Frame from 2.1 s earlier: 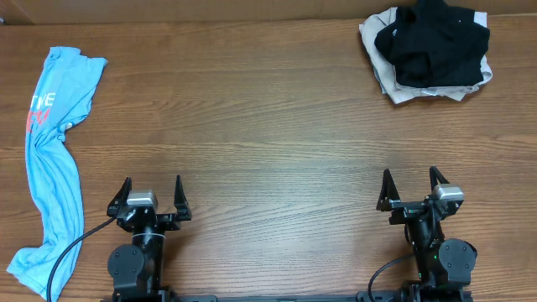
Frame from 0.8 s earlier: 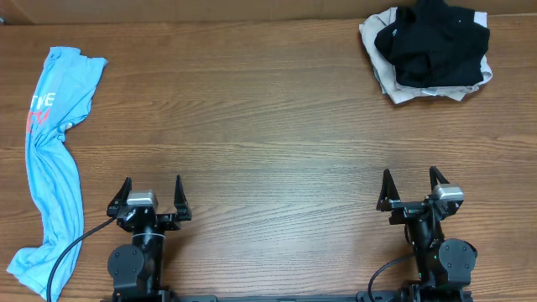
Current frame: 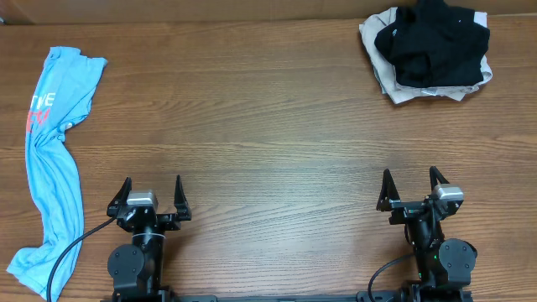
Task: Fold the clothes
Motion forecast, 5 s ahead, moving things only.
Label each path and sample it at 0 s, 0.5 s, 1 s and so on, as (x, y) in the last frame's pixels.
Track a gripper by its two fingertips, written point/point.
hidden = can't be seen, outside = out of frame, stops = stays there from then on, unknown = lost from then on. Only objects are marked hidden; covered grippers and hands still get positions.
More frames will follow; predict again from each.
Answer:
robot's left gripper: (131, 179)/(177, 177) (131, 179)/(177, 177) (127, 172)/(176, 172) (120, 127)/(171, 128) (132, 88)/(177, 88) (101, 72)/(142, 66) (75, 79)/(112, 75) (80, 91)/(111, 88) (83, 92)/(98, 90) (57, 91)/(85, 84) (27, 110)/(54, 99)
robot's right gripper: (386, 171)/(430, 168) (386, 171)/(430, 168) (383, 171)/(428, 162) (391, 147)/(440, 137) (362, 83)/(400, 77) (305, 88)/(327, 83) (254, 115)/(285, 105) (262, 112)/(290, 104) stops

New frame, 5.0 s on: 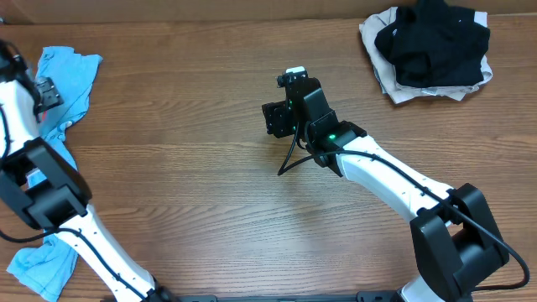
light blue printed t-shirt: (53, 165) (53, 165) (53, 165) (53, 165) (94, 144) (171, 124) (242, 119) stops
robot's left gripper: (27, 110)/(54, 99) (37, 109)/(62, 98) (49, 110)/(60, 105) (60, 107)/(61, 107) (140, 59)/(140, 59) (272, 65)/(272, 65) (322, 115)/(342, 125) (262, 81)/(289, 90) (263, 75)/(284, 88) (264, 89)/(280, 99) (273, 89)/(273, 89)
robot's right gripper: (265, 109)/(290, 103) (265, 109)/(291, 103) (265, 109)/(291, 103) (265, 109)/(291, 103) (292, 101)/(318, 98) (354, 101)/(380, 107) (378, 103)/(405, 114) (375, 102)/(402, 115) (352, 104)/(379, 113) (334, 110)/(359, 116) (331, 121)/(353, 128)

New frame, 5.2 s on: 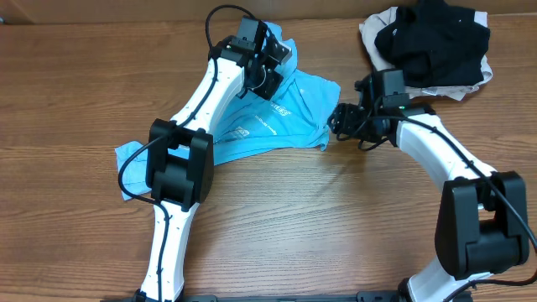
light blue printed t-shirt: (245, 120) (245, 118) (241, 114) (239, 110) (240, 106) (247, 82) (193, 80) (243, 143) (228, 126) (232, 128) (235, 129)
robot's left gripper: (273, 85)/(273, 85) (270, 66)/(270, 66) (245, 45)/(245, 45) (221, 16)/(221, 16) (182, 3)/(182, 3) outside outside (16, 10)/(17, 10) (87, 14)/(88, 14) (138, 22)/(144, 22) (136, 37)/(177, 36)
robot's right gripper: (327, 123)/(349, 128) (312, 137)/(331, 136) (321, 144)/(330, 143) (335, 147)/(335, 147) (364, 146)/(364, 146) (394, 99)/(395, 99) (447, 97)/(447, 97) (469, 114)/(470, 114) (399, 79)/(399, 79) (363, 67)/(363, 67) (342, 66)/(380, 70)

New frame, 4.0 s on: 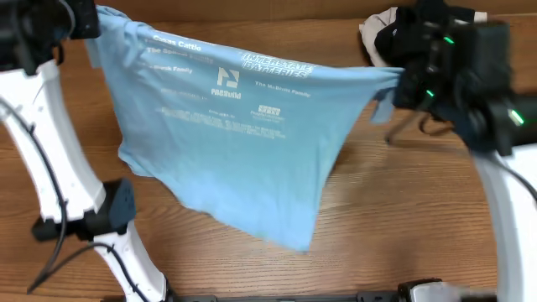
light blue printed t-shirt: (228, 126) (232, 128) (235, 129) (238, 131) (238, 131) (238, 131) (228, 124) (211, 112) (199, 107) stops
robot's left gripper: (87, 14)/(88, 14) (138, 22)/(144, 22) (136, 37)/(177, 36) (179, 61)/(219, 65) (188, 118)/(221, 118) (212, 135)/(244, 138) (208, 149)/(241, 151) (159, 131)/(196, 128) (114, 115)/(153, 106) (149, 106)/(191, 101) (161, 129)/(208, 126)
robot's right gripper: (399, 79)/(399, 79) (363, 67)/(363, 67) (342, 66)/(380, 70) (358, 74)/(401, 82) (358, 84)/(402, 92) (358, 83)/(401, 90) (353, 86)/(395, 93) (353, 84)/(395, 91) (348, 83)/(389, 91) (348, 93)/(389, 101) (344, 98)/(384, 106)

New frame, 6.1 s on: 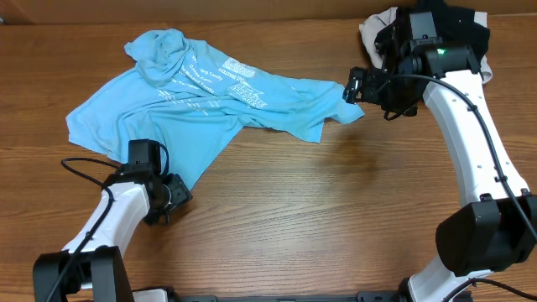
light blue printed t-shirt: (195, 107) (195, 107) (195, 107) (195, 107) (195, 107) (195, 107) (195, 107) (226, 105) (245, 110) (235, 134) (253, 174)
robot's left gripper: (161, 210)/(183, 196) (167, 203)/(176, 197) (172, 203)/(172, 202) (173, 196)/(173, 196) (173, 194)/(173, 194) (173, 196)/(173, 196) (170, 193)/(170, 193) (109, 98)/(109, 98) outside outside outside
robot's right gripper: (344, 97)/(384, 105) (344, 96)/(383, 104) (343, 83)/(381, 91) (343, 95)/(374, 104) (342, 107)/(367, 114) (342, 108)/(362, 114) (355, 116)/(355, 116) (445, 47)/(445, 47) (526, 37)/(526, 37) outside outside

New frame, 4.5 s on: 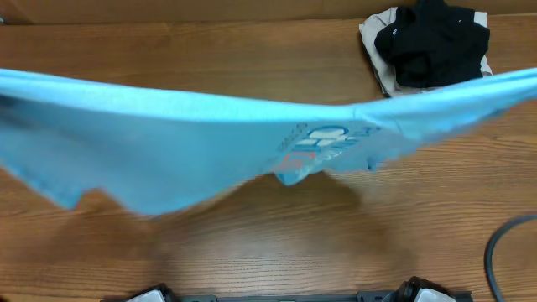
light blue printed t-shirt: (235, 134) (253, 174) (253, 142) (232, 65) (272, 12) (267, 49) (268, 79) (268, 111) (261, 134) (252, 141) (251, 134)
robot's left gripper: outside outside outside outside outside (55, 63)/(56, 63) (46, 96)/(47, 96) (73, 157)/(73, 157) (96, 215)/(97, 215) (112, 244)/(112, 244) (96, 229)/(96, 229)
robot's right gripper: outside outside outside outside outside (421, 4)/(421, 4) (469, 47)/(469, 47) (462, 120)/(463, 120) (455, 183)/(456, 183) (452, 172)/(452, 172) (412, 131)/(412, 131)

